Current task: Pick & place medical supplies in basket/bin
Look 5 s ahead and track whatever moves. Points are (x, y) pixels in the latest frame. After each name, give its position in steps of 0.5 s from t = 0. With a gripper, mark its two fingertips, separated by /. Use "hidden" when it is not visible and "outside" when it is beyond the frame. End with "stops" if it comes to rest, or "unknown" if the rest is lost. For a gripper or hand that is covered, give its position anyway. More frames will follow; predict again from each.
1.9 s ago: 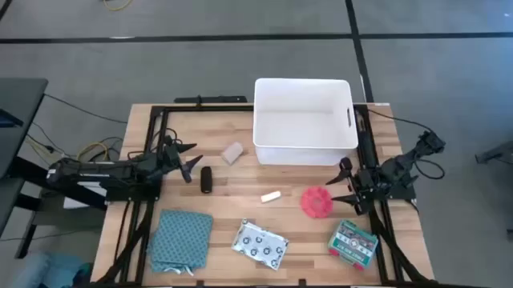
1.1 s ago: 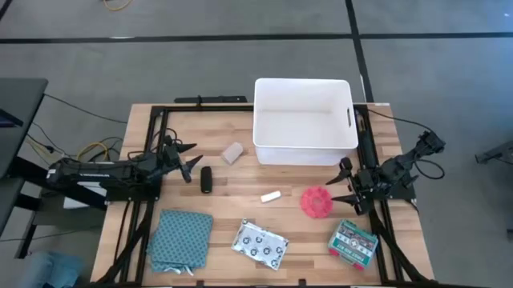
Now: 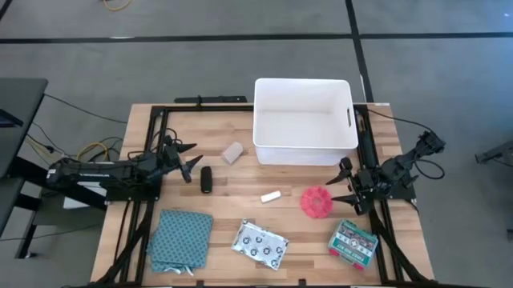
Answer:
robot's left gripper: (197, 145)/(203, 155) (197, 145)/(203, 155) (197, 145)/(203, 155) (195, 138)/(201, 149) (184, 128)/(193, 136) (184, 133)/(194, 140) (178, 127)/(188, 132) (186, 131)/(194, 137) (194, 152)/(199, 155) (207, 174)/(212, 179) (203, 171)/(209, 178)
robot's right gripper: (331, 199)/(326, 185) (331, 199)/(326, 185) (331, 199)/(326, 185) (331, 199)/(326, 185) (331, 198)/(326, 185) (331, 198)/(326, 184) (332, 197)/(326, 185) (340, 194)/(334, 180) (343, 191)/(336, 175) (337, 196)/(330, 180) (337, 196)/(330, 180)

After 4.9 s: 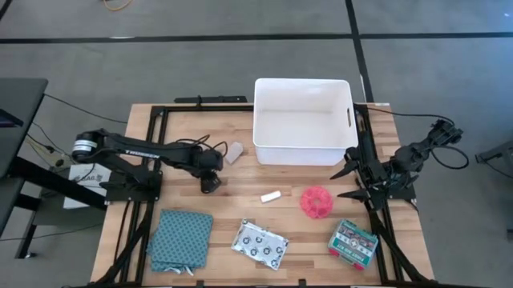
black bandage roll: (206, 179) (206, 179) (206, 179) (208, 179) (215, 175) (242, 151) (269, 128) (290, 111) (287, 120) (285, 126) (285, 126)
robot's left gripper: (206, 170)/(212, 178) (194, 174)/(203, 179) (195, 176)/(203, 181) (205, 175)/(213, 181) (214, 176)/(217, 179) (251, 159)/(251, 161) (273, 113)/(274, 115) (287, 119)/(287, 120) (282, 124)/(284, 130) (278, 109)/(279, 118) (233, 99)/(237, 108)

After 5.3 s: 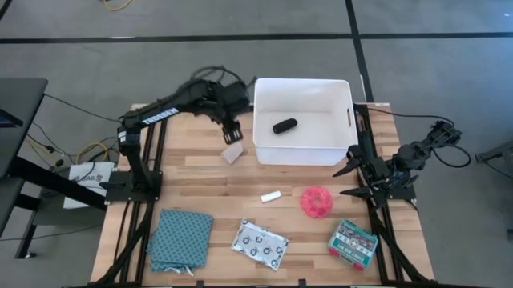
small translucent plastic box: (232, 153) (232, 153) (235, 153) (238, 157) (236, 156) (252, 130) (287, 117) (274, 140) stops
robot's left gripper: (232, 117)/(235, 126) (226, 142)/(229, 149) (231, 147)/(235, 154) (233, 159)/(235, 165) (230, 159)/(230, 160) (249, 124)/(249, 125) (286, 115)/(286, 116) (287, 125)/(288, 129) (285, 116)/(287, 124) (262, 105)/(264, 115) (218, 113)/(222, 122)
robot's right gripper: (339, 193)/(333, 178) (338, 194)/(332, 178) (338, 194)/(332, 178) (338, 194)/(332, 178) (338, 194)/(332, 178) (338, 193)/(332, 178) (338, 194)/(332, 178) (338, 194)/(332, 178) (339, 192)/(332, 177) (313, 210)/(307, 193) (288, 227)/(282, 210)

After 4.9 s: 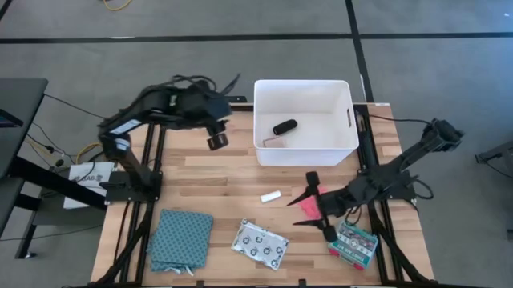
small white gauze roll: (271, 197) (271, 197) (271, 197) (271, 197) hidden hidden hidden hidden hidden hidden (322, 130)
robot's left gripper: (223, 112)/(227, 121) (208, 112)/(212, 122) (208, 113)/(212, 123) (208, 113)/(212, 123) (208, 113)/(212, 123) (214, 127)/(216, 138) (215, 142)/(215, 151) (195, 121)/(198, 130) (176, 113)/(181, 121) (181, 125)/(186, 134) (184, 130)/(189, 138)
robot's right gripper: (292, 224)/(287, 207) (268, 215)/(267, 198) (273, 204)/(274, 189) (277, 196)/(279, 182) (267, 205)/(266, 193) (268, 202)/(267, 191) (264, 201)/(264, 200) (251, 184)/(251, 182) (279, 129)/(280, 127) (308, 121)/(309, 120) (321, 128)/(324, 126)

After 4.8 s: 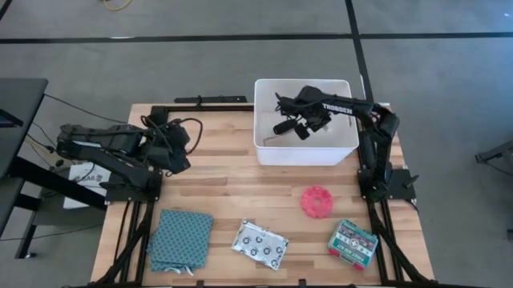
small white gauze roll: (324, 128) (319, 134) (317, 136) (316, 137) hidden (316, 137) stops
robot's right gripper: (322, 127)/(324, 125) (316, 133)/(322, 128) (313, 131)/(321, 122) (280, 129)/(288, 119) (274, 178)/(279, 166) (315, 199)/(321, 187) (326, 202)/(334, 192) (322, 196)/(328, 186) (320, 200)/(325, 189) (313, 201)/(318, 191) (315, 201)/(319, 190)

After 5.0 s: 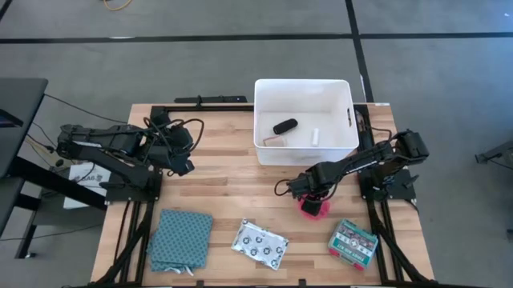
round pink pill organizer: (313, 204) (317, 203) (307, 205) (272, 197) (286, 137) (312, 129) (316, 135) (314, 140) stops
robot's right gripper: (315, 201)/(319, 190) (317, 201)/(323, 190) (314, 201)/(319, 193) (268, 199)/(271, 189) (288, 124)/(295, 114) (320, 123)/(328, 117) (317, 141)/(325, 135) (316, 142)/(326, 134) (317, 127)/(328, 119) (292, 129)/(303, 119) (290, 195)/(293, 179)

